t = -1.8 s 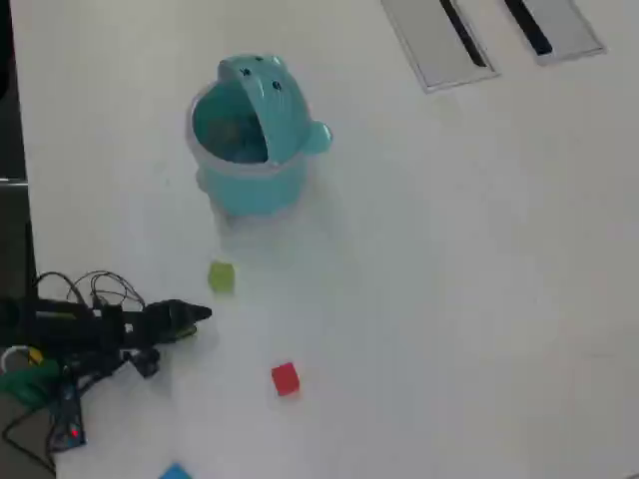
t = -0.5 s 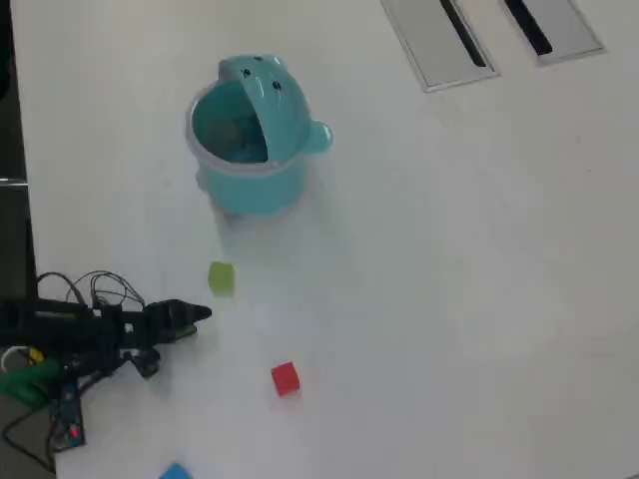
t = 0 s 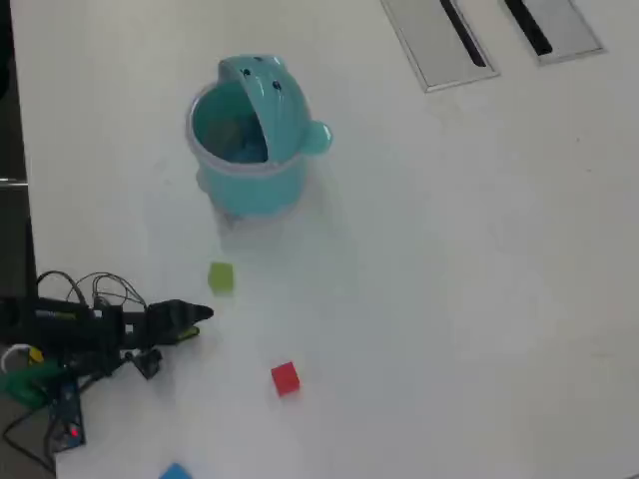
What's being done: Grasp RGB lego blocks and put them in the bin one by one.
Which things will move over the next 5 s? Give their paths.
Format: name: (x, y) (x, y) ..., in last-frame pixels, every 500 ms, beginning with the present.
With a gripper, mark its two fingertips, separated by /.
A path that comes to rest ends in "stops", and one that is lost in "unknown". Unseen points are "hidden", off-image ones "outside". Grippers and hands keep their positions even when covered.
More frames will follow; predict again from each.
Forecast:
red block: (286, 379) (286, 379) (286, 379) (286, 379) (286, 379) (286, 379) (286, 379) (286, 379) (287, 381) (291, 385) (296, 389)
gripper: (212, 314)/(200, 326) (217, 311)/(210, 324) (216, 304)/(216, 321) (214, 291)/(216, 317) (219, 300)/(218, 327) (231, 304)/(229, 331) (252, 318)/(248, 344) (264, 343)/(261, 367) (281, 365)/(279, 389) (288, 377)/(286, 399) (298, 379)/(295, 395)

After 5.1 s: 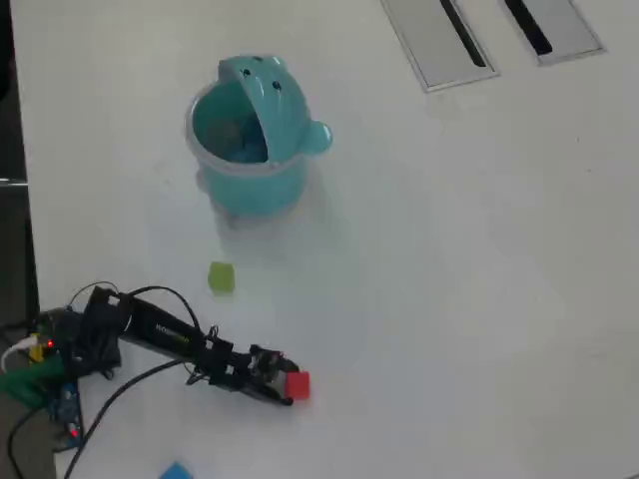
red block: (298, 386) (277, 337) (245, 278) (225, 242) (210, 204) (214, 164) (214, 136) (213, 123) (229, 132) (254, 159) (254, 161)
gripper: (301, 375)/(297, 391) (282, 329)/(280, 346) (238, 261)/(243, 278) (221, 240)/(228, 256) (202, 190)/(213, 204) (211, 154)/(224, 165) (207, 132)/(221, 140) (204, 116)/(218, 122) (204, 112)/(225, 120) (206, 135)/(225, 145) (211, 194)/(227, 209)

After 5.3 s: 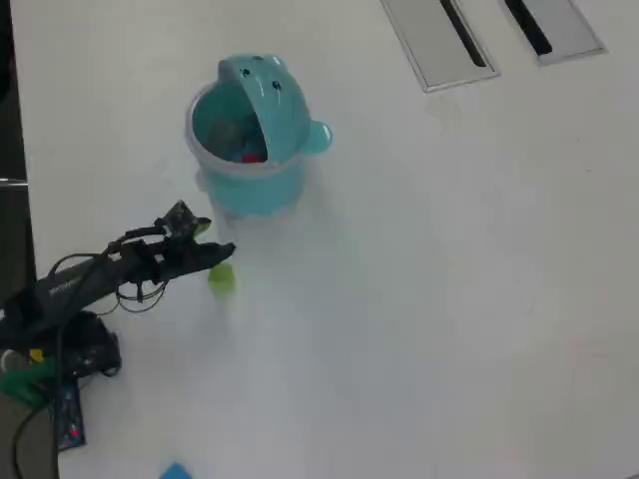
green block: (222, 277) (222, 277) (222, 277) (222, 277) (223, 277) (226, 277) (227, 269) (222, 246) (206, 208) (180, 158) (198, 144)
gripper: (216, 223)/(230, 239) (209, 249)/(223, 266) (200, 244)/(215, 261) (210, 256)/(224, 271) (218, 263)/(232, 278) (226, 265)/(237, 279) (231, 262)/(238, 274) (226, 232)/(235, 245) (209, 190)/(220, 204) (175, 140)/(190, 152) (193, 125)/(207, 135)

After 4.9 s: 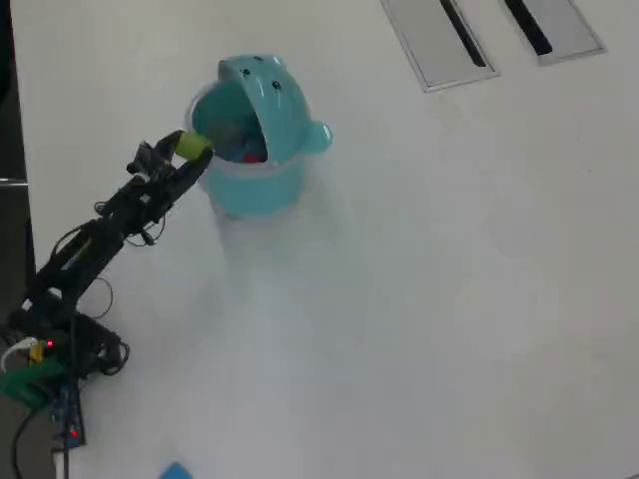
green block: (194, 147) (217, 131) hidden hidden hidden hidden hidden hidden hidden hidden hidden
gripper: (187, 131)/(201, 141) (211, 114)/(225, 124) (212, 108)/(227, 116) (209, 105)/(227, 112) (209, 111)/(225, 118) (210, 120)/(227, 127) (233, 149)/(248, 161) (242, 168)/(256, 188) (224, 184)/(236, 207) (238, 240)/(242, 268) (244, 306)/(238, 334)

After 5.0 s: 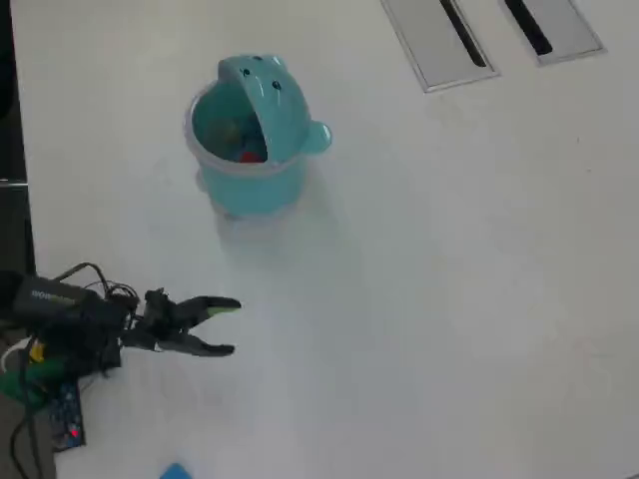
blue block: (176, 477) (176, 477) (176, 477) (176, 477) (176, 477) hidden hidden hidden hidden (191, 475) (202, 455)
gripper: (244, 306)/(238, 334) (235, 356)/(221, 384) (221, 388)/(201, 413) (208, 405)/(187, 428) (202, 451)/(177, 472) (198, 473)/outside (198, 474)/outside outside outside outside (220, 461)/(205, 475)

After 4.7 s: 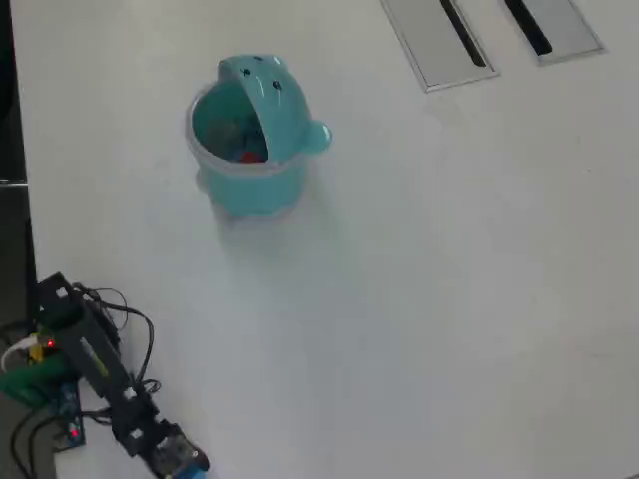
blue block: (191, 475) (209, 442) (221, 398) (224, 349) (222, 277) (222, 215) (219, 165) (213, 125) hidden hidden hidden
gripper: (206, 477)/outside (230, 451)/(215, 467) (244, 389)/(233, 407) (240, 334)/(234, 352) (238, 259)/(241, 276) (221, 193)/(230, 205) (215, 155)/(227, 163) (211, 107)/(224, 114) (215, 94)/(228, 100) (210, 75)/(230, 85) (204, 85)/(225, 96)

